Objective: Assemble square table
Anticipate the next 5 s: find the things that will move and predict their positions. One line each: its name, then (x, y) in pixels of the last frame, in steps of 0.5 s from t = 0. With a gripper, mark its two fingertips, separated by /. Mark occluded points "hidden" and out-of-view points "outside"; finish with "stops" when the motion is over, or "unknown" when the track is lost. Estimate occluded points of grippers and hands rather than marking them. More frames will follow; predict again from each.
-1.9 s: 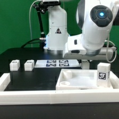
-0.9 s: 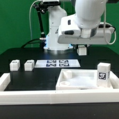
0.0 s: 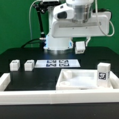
white table leg: (80, 48) (78, 51) (72, 49) (70, 52) (69, 53) (68, 54) (66, 56) (65, 58) (64, 63) (66, 69) (67, 70)
gripper: (75, 47)/(83, 46) (73, 51)/(81, 50) (66, 47)/(74, 47) (65, 51)/(73, 51) (63, 52)/(72, 53) (62, 53)/(71, 53) (60, 56)/(70, 56) (60, 57)/(69, 57) (57, 61)/(67, 61) (61, 70)/(71, 70) (61, 69)/(71, 70)

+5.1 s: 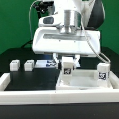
white table leg: (67, 70) (68, 71) (70, 72) (71, 72) (71, 72) (71, 72) (71, 72) (71, 72) (70, 72) stops
white square tabletop: (84, 81) (84, 81) (85, 81) stops
white table leg: (103, 75) (105, 75) (106, 74) (107, 74) (107, 74) (107, 74) (107, 74) (107, 74) (107, 74) (108, 74) (108, 73)
gripper: (61, 69)/(70, 70) (64, 72)/(73, 72) (64, 72)/(74, 73) (59, 72)/(80, 73) (58, 67)/(80, 68) (56, 62)/(78, 63) (58, 66)/(81, 65) (60, 68)/(78, 67) (64, 67)/(74, 67) (64, 67)/(74, 67) (66, 67)/(74, 68)

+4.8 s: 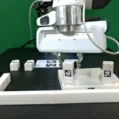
gripper: (65, 67)/(75, 68) (68, 68)/(75, 69) (73, 68)/(77, 70) (67, 67)/(82, 70) (61, 70)/(82, 70) (59, 70)/(82, 69) (61, 70)/(78, 69) (64, 70)/(74, 69) (65, 70)/(75, 70) (67, 70)/(75, 71) (69, 69)/(77, 72)

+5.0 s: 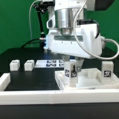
gripper: (69, 69)/(77, 72) (65, 69)/(82, 72) (62, 70)/(84, 71) (60, 71)/(82, 70) (60, 71)/(79, 69) (65, 70)/(74, 69) (63, 70)/(73, 70) (67, 70)/(76, 71) (69, 70)/(76, 71) (66, 69)/(82, 72) (62, 69)/(84, 70)

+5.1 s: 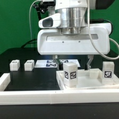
gripper: (62, 70)/(84, 70) (61, 70)/(83, 69) (61, 70)/(81, 68) (66, 70)/(76, 69) (67, 70)/(77, 70) (68, 70)/(77, 71) (69, 70)/(77, 71) (64, 69)/(83, 72) (60, 70)/(83, 70) (61, 70)/(82, 69) (61, 70)/(80, 68)

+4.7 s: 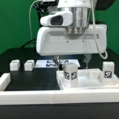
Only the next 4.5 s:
gripper: (61, 70)/(82, 69) (64, 70)/(77, 68) (66, 70)/(75, 69) (66, 70)/(76, 70) (68, 69)/(77, 71) (70, 69)/(77, 71) (64, 69)/(82, 72) (61, 69)/(83, 71) (59, 70)/(81, 70) (59, 71)/(78, 69)

